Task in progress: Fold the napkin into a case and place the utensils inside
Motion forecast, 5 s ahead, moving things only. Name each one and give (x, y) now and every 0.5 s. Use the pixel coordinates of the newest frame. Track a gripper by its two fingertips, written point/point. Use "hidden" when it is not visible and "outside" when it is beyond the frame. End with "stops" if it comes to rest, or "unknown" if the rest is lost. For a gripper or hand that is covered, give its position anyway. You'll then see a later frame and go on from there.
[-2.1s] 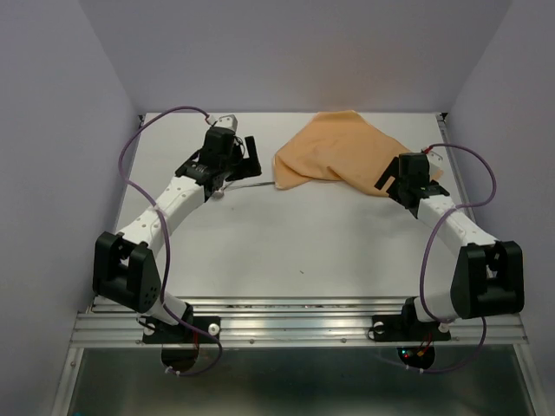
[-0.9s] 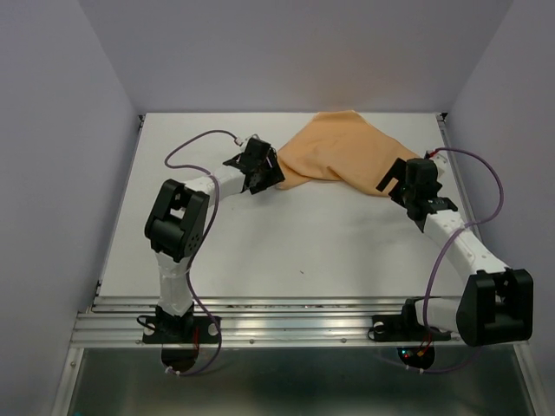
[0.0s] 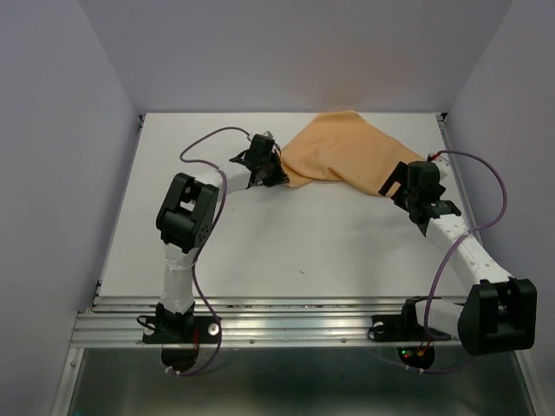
orange cloth napkin: (350, 153) (353, 160) (353, 166) (352, 168) (355, 172) (361, 182) (358, 189) (349, 195) (347, 196) (347, 162) (345, 138)
robot's left gripper: (289, 180)/(289, 180) (300, 165)/(300, 165) (303, 175)/(303, 175) (301, 179)/(301, 179) (302, 176)/(302, 176) (294, 160)/(294, 160) (296, 161)/(296, 161) (294, 164)/(294, 164) (293, 170)/(293, 170) (289, 162)/(289, 162) (270, 99)/(270, 99)
robot's right gripper: (387, 186)/(412, 201) (379, 204)/(403, 218) (376, 201)/(398, 216) (376, 198)/(391, 211) (382, 203)/(382, 203) (409, 152)/(409, 152) (383, 146)/(400, 155) (379, 209)/(393, 219) (369, 223)/(381, 233) (375, 192)/(375, 192) (406, 101)/(406, 101)

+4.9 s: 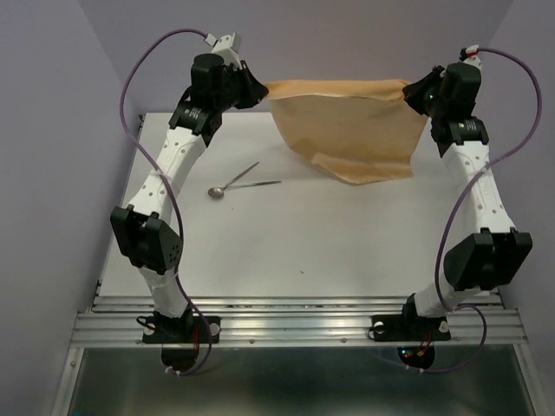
orange cloth napkin: (347, 128) (339, 179) (335, 187) (335, 187) (336, 186) (343, 161) (356, 130) (369, 156) (357, 205) (347, 218) (341, 200)
robot's left gripper: (268, 91)/(268, 91) (274, 210)/(274, 210) (273, 209)/(273, 209) (271, 206)/(271, 206) (271, 203)/(271, 203) (274, 158)/(274, 158) (248, 84)/(248, 84) (211, 90)/(211, 90) (233, 101)/(233, 101) (271, 143)/(271, 143) (274, 137)/(274, 137)
robot's right gripper: (405, 88)/(405, 88) (379, 215)/(397, 230) (394, 227)/(410, 244) (396, 232)/(407, 244) (402, 234)/(403, 235) (419, 182)/(419, 182) (484, 95)/(484, 95) (553, 107)/(553, 107) (509, 120)/(509, 120) (440, 157)/(440, 157) (416, 151)/(416, 151)

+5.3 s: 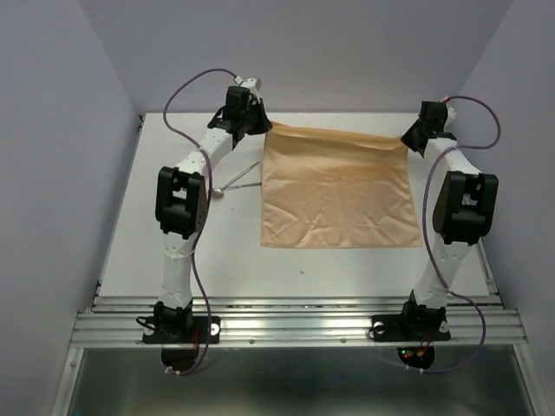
orange cloth napkin: (338, 188) (338, 199) (340, 207) (341, 211) (342, 213) (343, 216) (343, 216) (343, 217) (339, 213) (320, 206) (307, 199)
slim metal utensil: (249, 185) (249, 185) hidden (249, 185) (249, 185) hidden (249, 185) (249, 185) (248, 184) (245, 178) (241, 172)
robot's left gripper: (270, 126)/(270, 126) (266, 154)/(266, 154) (268, 191)/(268, 191) (270, 206)/(270, 206) (270, 207)/(270, 207) (273, 224)/(273, 224) (262, 216)/(280, 217) (287, 181)/(287, 181) (279, 184)/(279, 184) (257, 177)/(257, 177) (238, 175)/(238, 175)
robot's right gripper: (410, 141)/(410, 141) (411, 163)/(411, 163) (415, 201)/(415, 201) (413, 221)/(413, 221) (421, 223)/(421, 223) (421, 232)/(421, 232) (414, 224)/(430, 239) (413, 207)/(414, 207) (407, 209)/(408, 209) (382, 199)/(382, 199) (368, 184)/(368, 184)

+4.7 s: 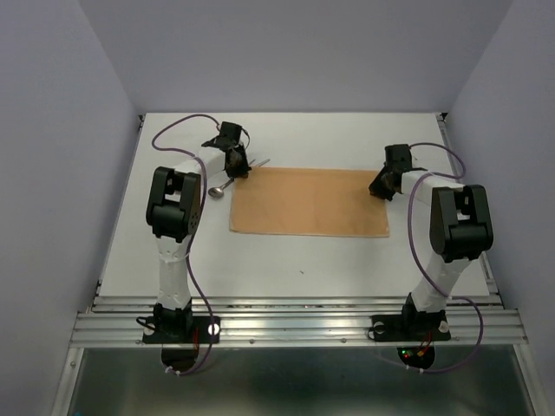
orange cloth napkin: (309, 202) (306, 198) (310, 199) (311, 200) (312, 200) (313, 200) (314, 200) (315, 200) (317, 202) (327, 207) (331, 209)
robot's left gripper: (246, 176)/(246, 176) (240, 175)/(240, 175) (272, 162)/(272, 162) (291, 172)/(291, 172) (294, 170)/(294, 170) (293, 171)/(293, 171) (292, 171)/(292, 171) (255, 172)/(255, 172) (252, 173)/(252, 173) (258, 178)/(258, 178) (258, 179)/(258, 179)
robot's right gripper: (373, 193)/(373, 193) (368, 185)/(368, 185) (358, 174)/(359, 174) (313, 172)/(313, 172) (314, 170)/(314, 170) (349, 168)/(349, 168) (381, 170)/(381, 170) (382, 170)/(382, 170) (386, 173)/(386, 173) (400, 178)/(400, 178) (401, 178)/(401, 178)

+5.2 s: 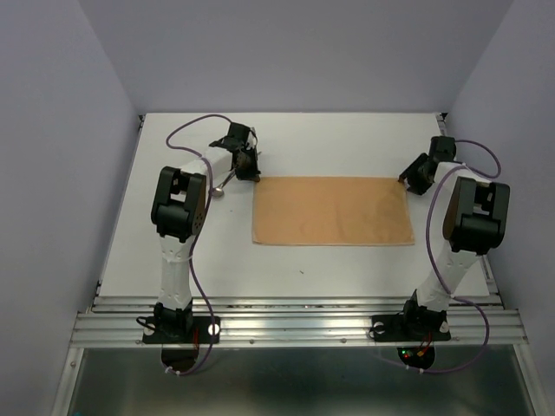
orange cloth napkin: (332, 211) (332, 211) (332, 211) (333, 211) (335, 212) (326, 214) (312, 213) (305, 213) (303, 213) stops
robot's left gripper: (258, 179)/(258, 179) (263, 170)/(263, 170) (247, 175)/(247, 175) (240, 198)/(240, 198) (264, 205)/(264, 205) (276, 207)/(276, 207) (273, 206)/(273, 206) (271, 205)/(271, 205) (253, 203)/(253, 203) (263, 205)/(263, 205) (264, 205)/(264, 205)
robot's right gripper: (401, 180)/(410, 189) (402, 205)/(420, 219) (397, 210)/(413, 219) (400, 212)/(402, 213) (402, 210)/(402, 210) (376, 196)/(376, 196) (325, 193)/(325, 193) (302, 203)/(302, 203) (302, 202)/(302, 202) (288, 199)/(288, 199) (280, 203)/(280, 203)

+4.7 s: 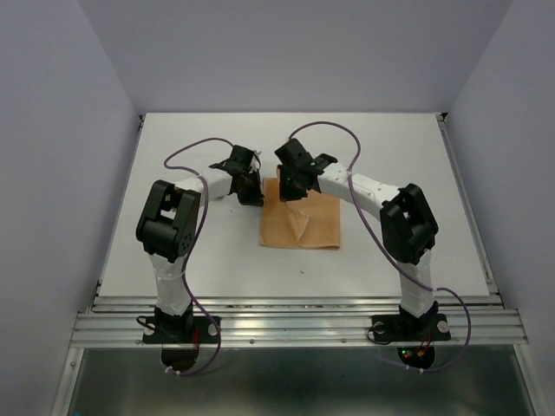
robot's left gripper: (264, 205)/(264, 205) (264, 205)/(264, 205) (264, 205)/(264, 205) (265, 205)/(265, 205) (265, 205)/(265, 205) (265, 205)/(265, 205) (262, 206)/(262, 206) (255, 209)/(255, 209) (255, 212)/(255, 212) (252, 214)/(252, 214) (231, 195)/(231, 195)
robot's right gripper: (283, 199)/(283, 199) (279, 203)/(279, 203) (273, 204)/(273, 204) (270, 204)/(270, 204) (267, 203)/(267, 203) (264, 204)/(264, 204) (261, 204)/(271, 205) (280, 206)/(285, 207) (285, 219)/(287, 219) (269, 221)/(270, 221) (268, 220)/(269, 220)

